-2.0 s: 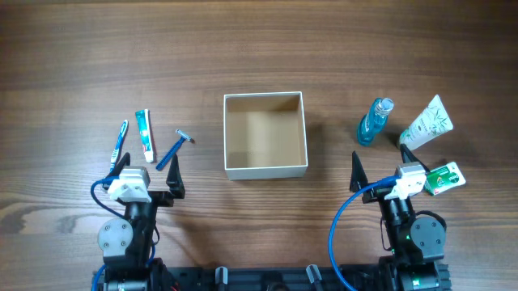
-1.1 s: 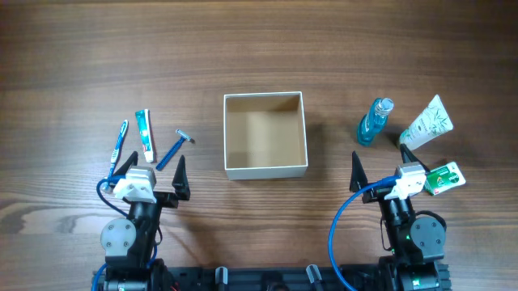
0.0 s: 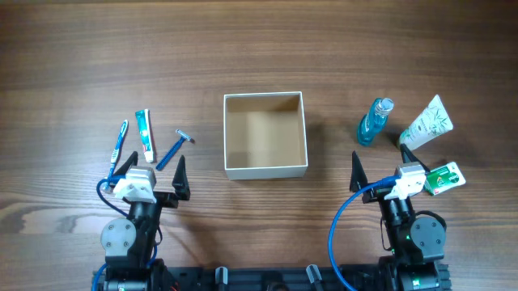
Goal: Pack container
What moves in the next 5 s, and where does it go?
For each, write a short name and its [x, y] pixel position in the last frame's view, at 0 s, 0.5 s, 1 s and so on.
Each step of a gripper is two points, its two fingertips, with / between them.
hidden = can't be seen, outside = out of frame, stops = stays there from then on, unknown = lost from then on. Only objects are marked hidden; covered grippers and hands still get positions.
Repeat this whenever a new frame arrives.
blue mouthwash bottle: [375, 121] [375, 121] [375, 121] [375, 121] [375, 121] [375, 121] [375, 121] [375, 121] [375, 121] [376, 121] [368, 113]
robot's left gripper: [138, 153]/[181, 157] [138, 153]/[181, 157] [138, 152]/[181, 157] [140, 155]/[181, 156] [127, 137]/[170, 133] [135, 137]/[177, 127] stops
robot's right gripper: [356, 153]/[400, 145] [356, 153]/[400, 145] [356, 153]/[400, 145] [356, 152]/[397, 146] [360, 121]/[404, 118] [353, 99]/[395, 103] [355, 103]/[393, 115] [366, 106]/[400, 123] [373, 111]/[392, 120] [377, 112]/[388, 117] [374, 111]/[386, 115]

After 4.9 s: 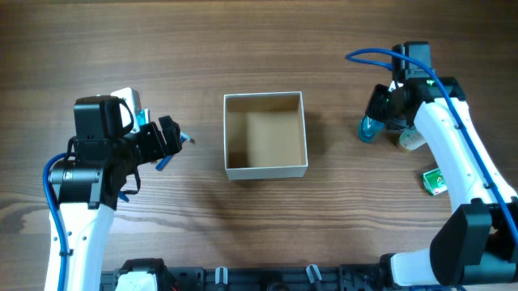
blue mouthwash bottle: [376, 119] [334, 90] [299, 97] [267, 110] [246, 118] stops
robot's right gripper: [376, 110]/[388, 114] [329, 87]/[344, 87] [267, 99]/[282, 98] [248, 112]/[262, 112] [243, 111]/[258, 111] [238, 110]/[261, 106] [255, 90]/[288, 82] [440, 74]/[487, 96] [426, 108]/[467, 123] [424, 114]/[441, 120] [431, 116]/[433, 117]

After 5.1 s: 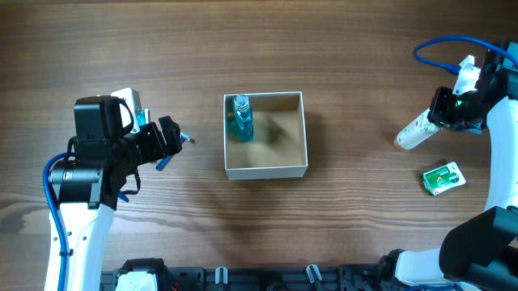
white leaf-patterned tube: [423, 126] [411, 121] [344, 88] [294, 111] [286, 96] [278, 94] [278, 97] [276, 99] stops
robot's right gripper: [431, 116]/[433, 117] [419, 109]/[422, 110] [343, 88]/[346, 87] [306, 100]/[309, 99] [287, 83]/[290, 82] [280, 81]/[283, 80] [278, 83]/[281, 83] [276, 87]/[285, 86] [275, 91]/[289, 89] [271, 69]/[286, 64] [414, 45]/[453, 77]

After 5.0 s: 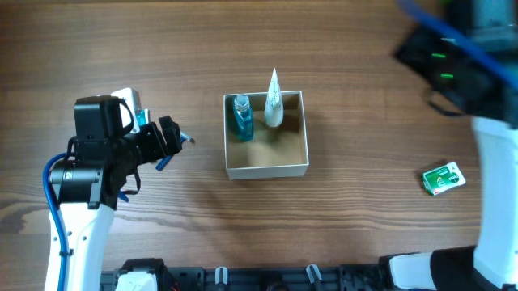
green soap box: [444, 179] [444, 179] [444, 179] [444, 179] [444, 179] [442, 178] [440, 177] [427, 159] [377, 84] [303, 124] [281, 146]
robot's right gripper: [414, 45]/[453, 77] [471, 105]/[496, 147] [443, 154]/[465, 190] [429, 163]/[451, 196] [428, 162]/[449, 194] [432, 168]/[444, 188] [432, 169]/[442, 185] [431, 153]/[443, 169] [352, 93]/[373, 85] [296, 132]/[307, 111] [275, 155]/[281, 135]

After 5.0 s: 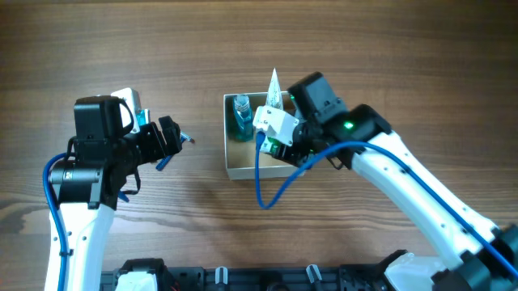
robot's left gripper: [136, 139]/[177, 128] [136, 139]/[177, 128] [136, 139]/[177, 128] [136, 139]/[177, 128] [148, 144]/[187, 139] [153, 153]/[190, 149] [154, 154]/[190, 151] [163, 155]/[180, 154] [162, 155]/[183, 153] [167, 155]/[179, 154] [172, 155]/[174, 155]
robot's right gripper: [275, 155]/[281, 135] [273, 157]/[278, 138] [270, 156]/[279, 131] [344, 101]/[388, 108] [352, 120]/[387, 143] stops

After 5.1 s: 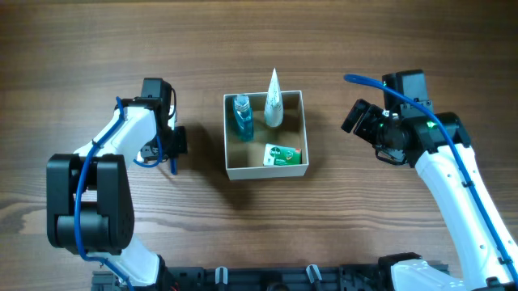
blue razor: [172, 151] [176, 132] hidden hidden [268, 153] stops
teal and white toothpaste tube: [146, 135] hidden [146, 135] [146, 135] [146, 135] [146, 135] [146, 135] [146, 135] [149, 134] [155, 132] [156, 133]
robot's left gripper: [173, 155]/[173, 155] [176, 132]/[177, 132] [237, 134]/[238, 134] [265, 140]/[265, 141] [245, 125]/[264, 157] [128, 110]/[172, 118] [140, 135]/[175, 134] [143, 136]/[176, 135] [146, 141]/[168, 140] [151, 141]/[163, 141] [155, 141]/[158, 141]
robot's right gripper: [349, 121]/[384, 142] [378, 115]/[408, 145] [418, 126]/[444, 160] stops

